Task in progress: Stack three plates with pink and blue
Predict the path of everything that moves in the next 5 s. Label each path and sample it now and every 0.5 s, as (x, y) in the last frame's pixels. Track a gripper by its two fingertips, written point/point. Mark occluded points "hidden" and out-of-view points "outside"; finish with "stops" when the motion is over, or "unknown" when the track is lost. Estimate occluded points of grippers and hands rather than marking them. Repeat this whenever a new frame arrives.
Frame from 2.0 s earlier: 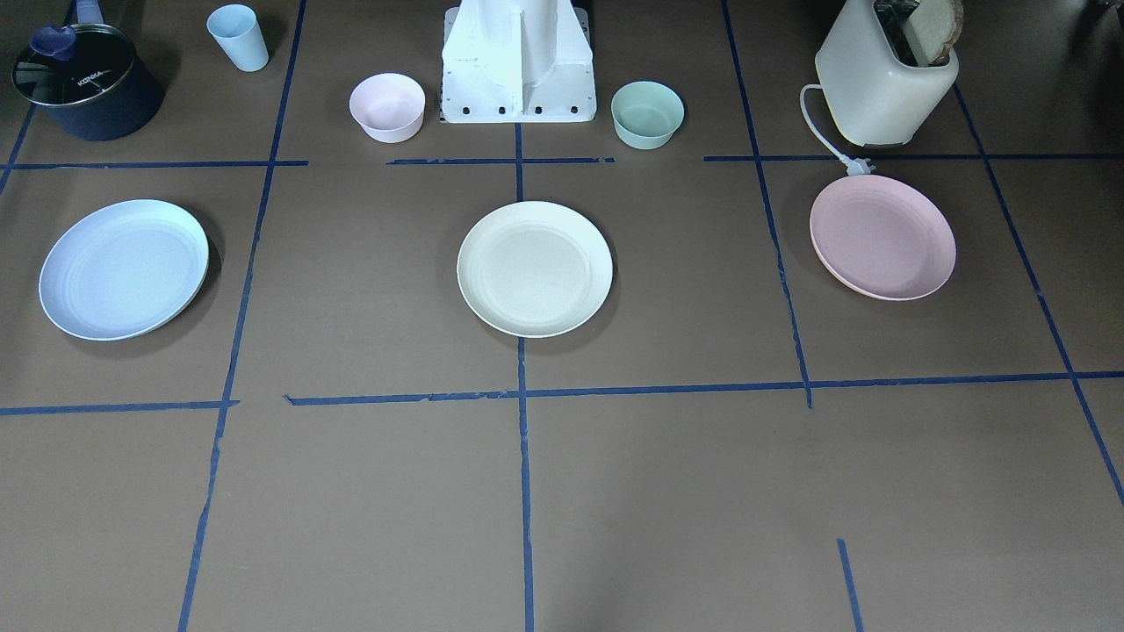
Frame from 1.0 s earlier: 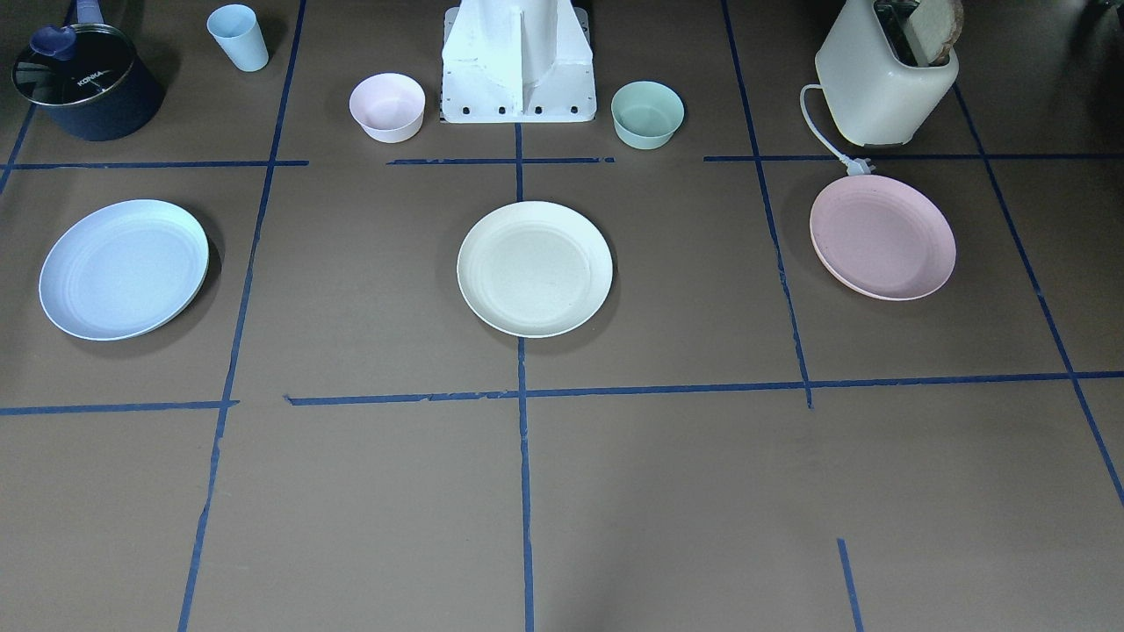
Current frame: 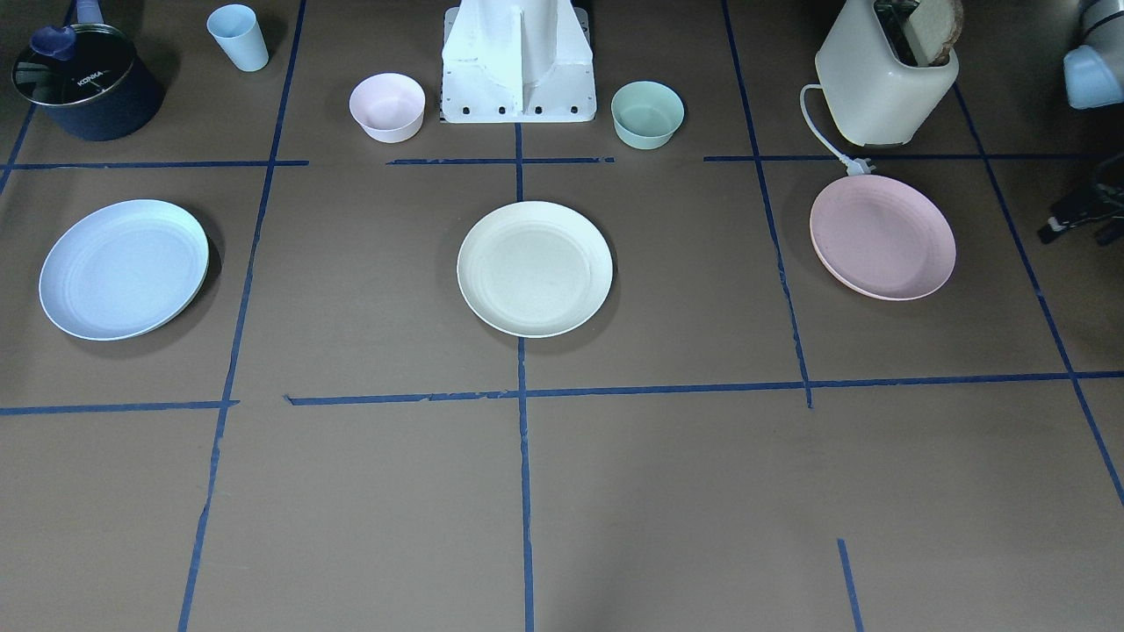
pink plate: (882, 237) (882, 237) (882, 239) (884, 248) (885, 243) (857, 238) (715, 267) (649, 266) (583, 266) (532, 265) (533, 265)
robot's left gripper: (1096, 243)/(1044, 240) (1018, 254)/(969, 256) (973, 254)/(928, 254) (954, 254)/(932, 254) (942, 234)/(940, 234) (941, 225)/(939, 225) (782, 239)/(780, 240) (622, 217)/(619, 218) (591, 219)/(589, 220) (600, 220)/(579, 226) (629, 210)/(582, 223)
robot's right gripper: outside outside outside outside outside outside outside outside outside (33, 289)/outside (69, 282)/(9, 283)

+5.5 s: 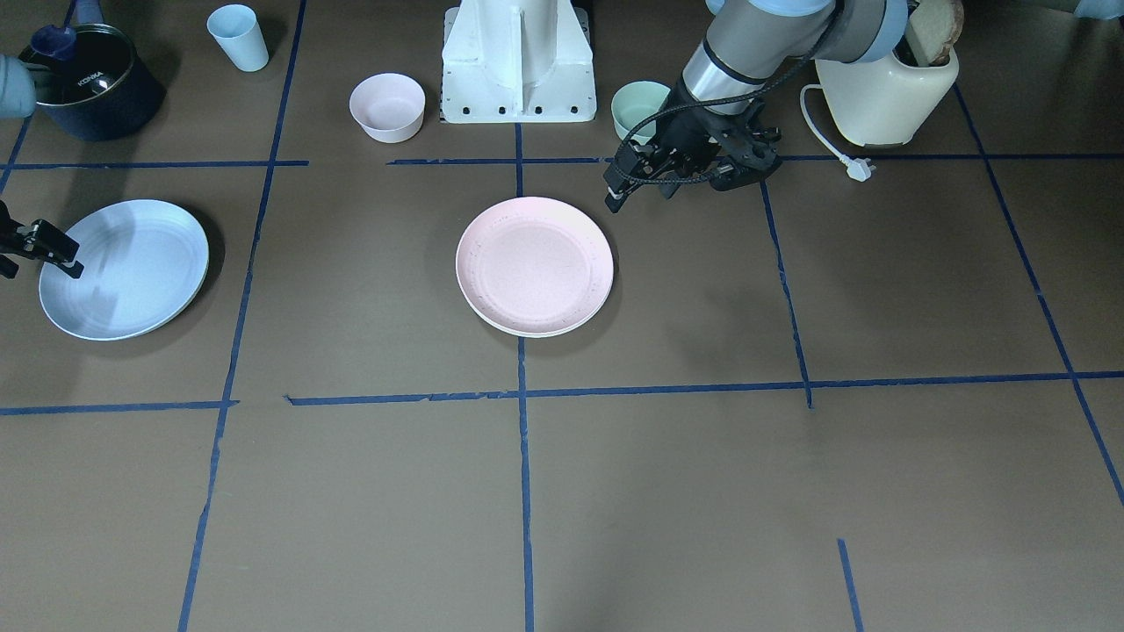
light blue plate: (123, 269) (123, 270) (123, 272) (137, 268) (155, 263) (250, 257) (371, 251) (491, 244) (534, 252) (534, 263) (534, 263)
robot's left gripper: (660, 196)/(611, 209) (694, 194)/(644, 205) (797, 197)/(748, 207) (994, 218)/(935, 222) outside/(1079, 241) outside/(1098, 228) outside/(1116, 216) stops
robot's right gripper: (78, 273)/(19, 274) (69, 273)/(23, 272) (54, 273)/(48, 273) (39, 266)/(36, 267) (54, 259)/(51, 259) (193, 256)/(189, 257) (372, 234)/(369, 235) (450, 238)/(447, 239) (461, 240)/(450, 242) (464, 244)/(412, 249) (332, 278)/(260, 287)

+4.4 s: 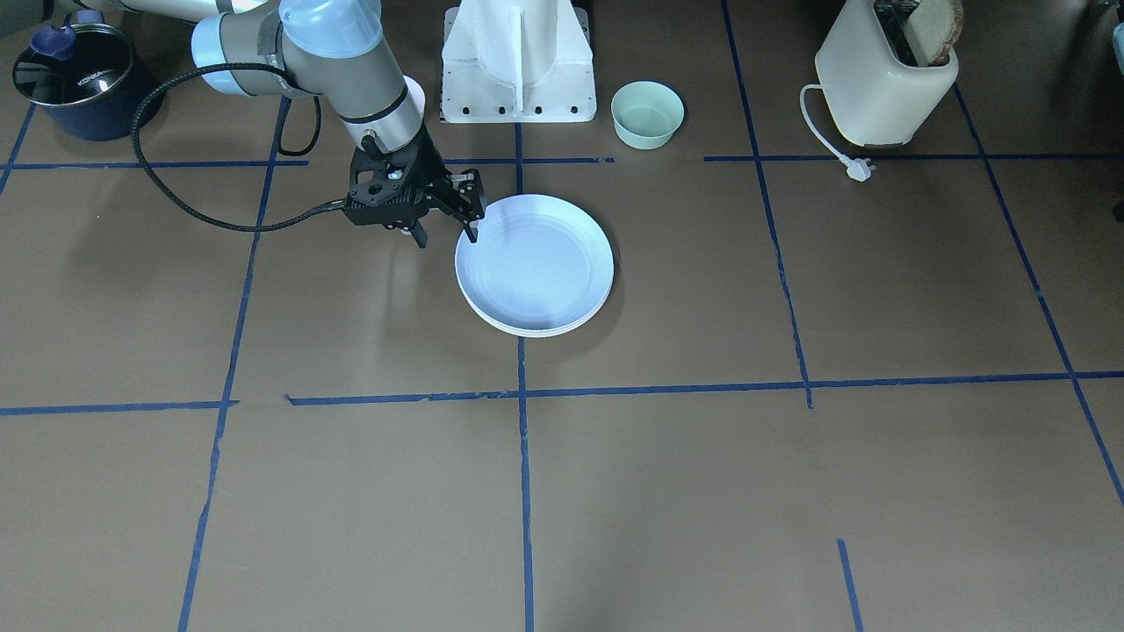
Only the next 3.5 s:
robot's left gripper: outside/(1117, 218) outside/(1119, 217) outside outside stops
robot's right gripper: (470, 240)/(426, 245) (371, 271)/(302, 278) (177, 289)/(99, 303) outside outside outside outside outside

